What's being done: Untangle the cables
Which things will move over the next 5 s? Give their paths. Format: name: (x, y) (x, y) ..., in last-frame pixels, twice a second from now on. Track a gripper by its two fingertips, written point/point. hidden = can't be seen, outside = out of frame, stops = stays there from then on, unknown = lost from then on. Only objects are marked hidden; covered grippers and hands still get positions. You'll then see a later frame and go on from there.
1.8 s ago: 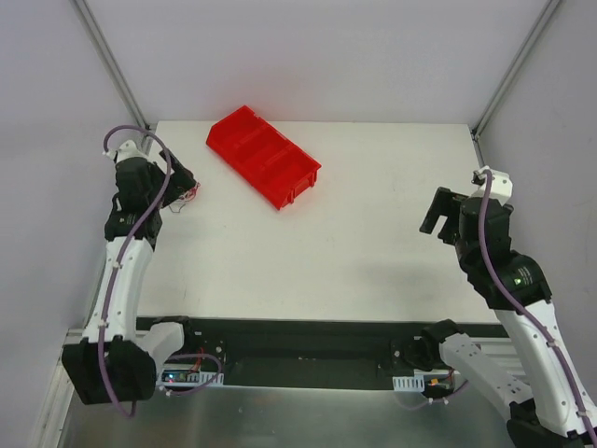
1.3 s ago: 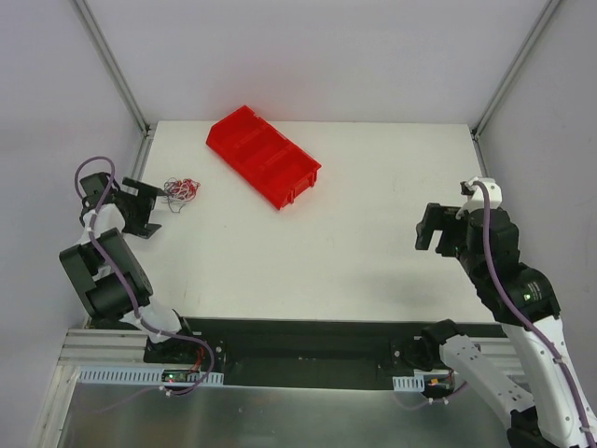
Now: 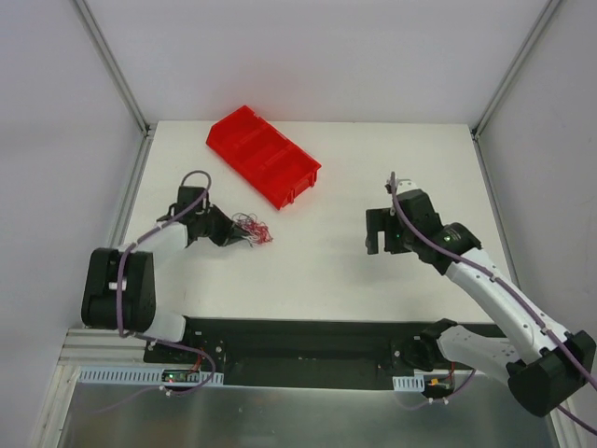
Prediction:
red cable: (258, 231) (310, 274) (311, 274) (310, 274) (305, 271) (331, 262) (370, 257) hidden (356, 254) (368, 255) (389, 256)
white cable: (253, 231) (307, 270) (307, 271) (306, 271) (302, 265) (329, 256) (367, 251) hidden (351, 248) (363, 249) (386, 250)
dark purple cable: (244, 227) (296, 266) (297, 266) (297, 267) (296, 259) (301, 238) (306, 223) (299, 226) (293, 214) (291, 205) (289, 205)
dark purple cable: (247, 226) (305, 263) (305, 263) (304, 264) (301, 259) (327, 249) (357, 245) (346, 251) (340, 247) (354, 243) (380, 243)
robot's left gripper: (249, 234)/(249, 233) (286, 255)/(304, 249) (283, 263)/(293, 262) (273, 278)/(284, 278) (283, 270)/(284, 270) (274, 219)/(275, 220) (235, 197)/(236, 197) (248, 199)/(249, 199) (248, 197)/(250, 197) (180, 157)/(181, 157) (193, 155)/(194, 155)
robot's right gripper: (368, 242)/(400, 239) (338, 264)/(362, 260) (319, 263)/(325, 262) (301, 263)/(311, 261) (300, 276)/(312, 274) (337, 259)/(343, 258) (377, 259)/(386, 261) (363, 261)/(387, 258) (324, 245)/(339, 238) (371, 235)/(377, 236) (403, 232)/(412, 236)

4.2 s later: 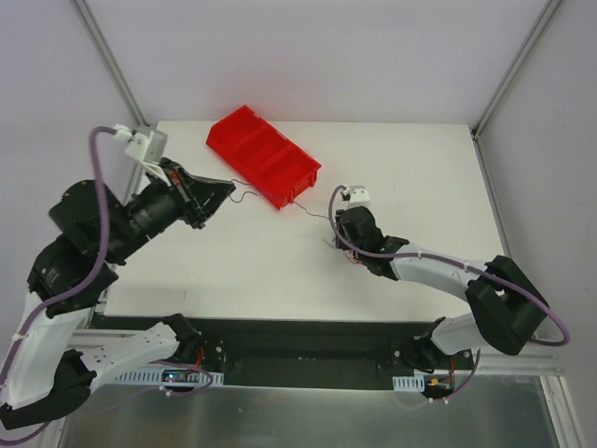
red cable: (356, 254) (378, 256) (399, 257) (405, 258) stops
white cable: (351, 248) (373, 249) (396, 250) (402, 250) stops
dark purple cable: (292, 204) (290, 205) (288, 205) (245, 205) (191, 205) (215, 228) (268, 237) (290, 241) (309, 247) (310, 247) (306, 228)
dark purple cable: (340, 243) (366, 243) (393, 243) (400, 244) stops
robot's left gripper: (233, 182)/(234, 183) (181, 155)/(182, 155) (173, 151)/(174, 151) (169, 171)/(171, 171) (116, 182)/(118, 182) (223, 190)/(224, 191) (230, 178)/(232, 178) (273, 215)/(274, 216) (293, 228)/(309, 234) (279, 227)/(307, 241) (299, 237)/(300, 238)
robot's right gripper: (337, 231)/(343, 230) (387, 232)/(394, 234) (403, 235)/(417, 241) (405, 236)/(424, 247) (405, 236)/(424, 247) (401, 234)/(419, 245) (399, 232)/(418, 243) (396, 231)/(415, 240) stops

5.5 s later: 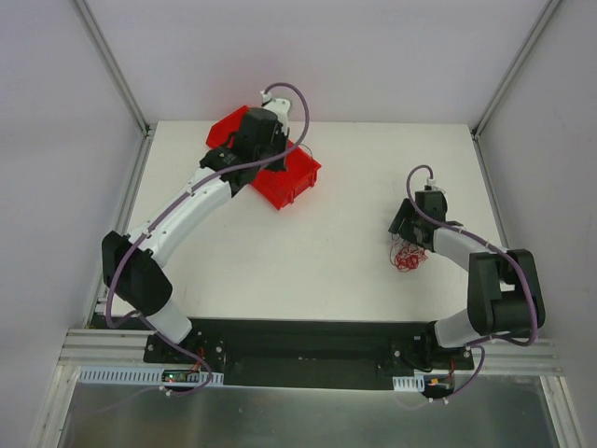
red cable: (408, 259) (408, 259) (408, 259) (408, 259) (408, 259) (408, 259) (408, 259) (393, 259) (378, 255) (375, 253) (374, 252)
white cable: (404, 250) (404, 250) (404, 250) (404, 250) (404, 250) (404, 250) (404, 250) (390, 256) (376, 256) (373, 255) (372, 255)
dark purple cable: (295, 166) (286, 148) (284, 159) (284, 169) (285, 175) stops
dark purple cable: (403, 246) (403, 246) (403, 246) (403, 246) (403, 246) (403, 246) (403, 246) (373, 257) (363, 265) stops
robot's left gripper: (283, 156)/(284, 156) (273, 140)/(274, 140) (284, 156)/(285, 155) (290, 167)/(291, 167) (293, 177)/(294, 176) (287, 180)/(294, 179) (275, 166)/(297, 166) (290, 200)/(314, 204) (288, 248)/(308, 252) (343, 265)/(355, 269) (353, 270)/(356, 271)
robot's right gripper: (392, 228)/(411, 237) (392, 228)/(411, 237) (392, 228)/(411, 237) (392, 228)/(411, 237) (392, 228)/(411, 237) (392, 228)/(411, 237) (392, 228)/(411, 237) (363, 235)/(380, 238) (348, 233)/(366, 234) (376, 260)/(391, 265) (373, 256)/(389, 259)

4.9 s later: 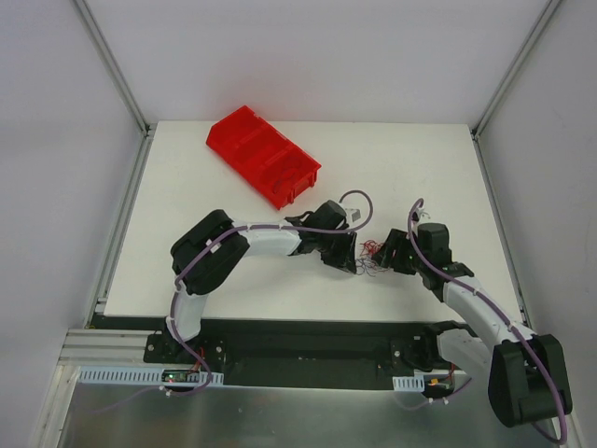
red cable: (374, 252) (371, 252) (353, 246) (354, 241) (362, 238) (367, 236) (362, 239) (351, 242) (345, 243) (345, 244) (353, 241)
white cable: (372, 255) (368, 255) (350, 246) (353, 242) (359, 238) (357, 238) (313, 250) (304, 252) (304, 252) (304, 250) (335, 226)
dark purple cable: (366, 265) (362, 263) (347, 245) (329, 229) (302, 197) (297, 192) (268, 192) (279, 204) (278, 206) (277, 201) (197, 221)
robot's left gripper: (351, 270)/(357, 271) (350, 267)/(351, 267) (336, 234)/(337, 234) (298, 202)/(299, 202) (246, 151)/(248, 151) (246, 143)/(248, 143) (204, 130)/(205, 130) (259, 164)/(260, 164) (247, 164)/(249, 164) (243, 167)/(244, 168) (179, 167)/(181, 167)
robot's right gripper: (373, 256)/(389, 260) (369, 259)/(384, 263) (360, 243)/(370, 245) (366, 239)/(376, 242) (376, 238)/(387, 242) (381, 238)/(392, 242) (384, 237)/(396, 242) (352, 226)/(375, 223) (304, 248)/(318, 234) (295, 215)/(302, 211) (390, 211)/(390, 211)

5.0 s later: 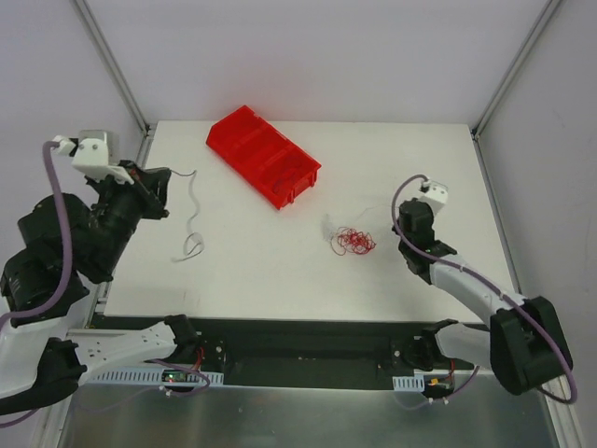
white cable: (338, 224) (362, 216) (360, 216) (360, 216) (360, 216) (360, 216) (360, 216) (360, 216) (360, 216) (360, 216) (348, 220)
dark purple cable: (190, 222) hidden (253, 250) (279, 177) (282, 166) (286, 154) (290, 148) (288, 165) stops
robot's left gripper: (169, 166)/(171, 167) (237, 188)/(239, 188) (266, 205)/(267, 205) (254, 127)/(255, 127) (273, 137)/(274, 137) (280, 119)/(282, 119) (283, 120)/(284, 120) (279, 146)/(280, 146) (289, 181)/(290, 181) (269, 161)/(296, 164) (267, 241)/(291, 239)
robot's right gripper: (404, 215)/(404, 215) (404, 226)/(404, 226) (391, 235)/(391, 235) (388, 235)/(388, 235) (388, 235)/(388, 235) (387, 233)/(387, 233) (387, 233)/(387, 233) (387, 233)/(387, 233) (387, 233)/(387, 233) (383, 234)/(383, 234) (355, 238)/(355, 238)

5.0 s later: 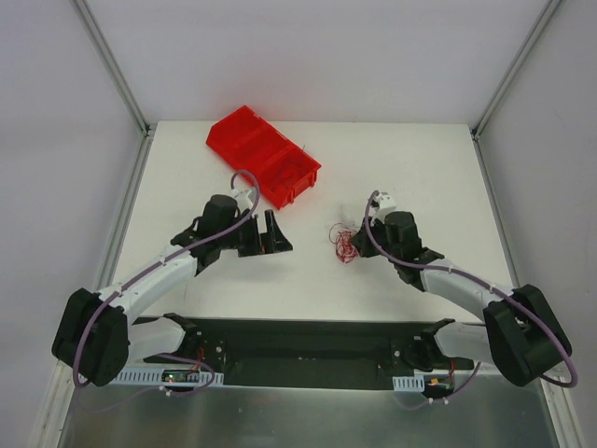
red cable: (345, 245) (337, 245) (336, 248) (338, 250) (340, 252) (353, 251) (368, 251) (383, 252) hidden hidden hidden
white cable: (347, 220) (328, 233) (318, 243) (312, 250) (305, 258) (299, 249) (292, 240) (285, 231) (295, 223) (296, 208) (298, 197)
robot's left gripper: (269, 248)/(292, 245) (292, 258)/(308, 244) (311, 259)/(312, 259) (305, 261)/(305, 261) (302, 264)/(303, 264) (280, 211)/(281, 212) (241, 186)/(242, 186) (265, 198)/(265, 198) (293, 205)/(294, 206) (300, 195)/(301, 195) (314, 174)/(315, 174)
robot's right gripper: (351, 239)/(351, 239) (325, 263)/(325, 263) (321, 276)/(324, 274) (345, 250)/(372, 244) (332, 253)/(349, 247) (386, 244)/(387, 244) (398, 246)/(401, 247) (352, 237)/(374, 232) (302, 244)/(314, 226) (288, 226)/(293, 220) (283, 209)/(286, 208)

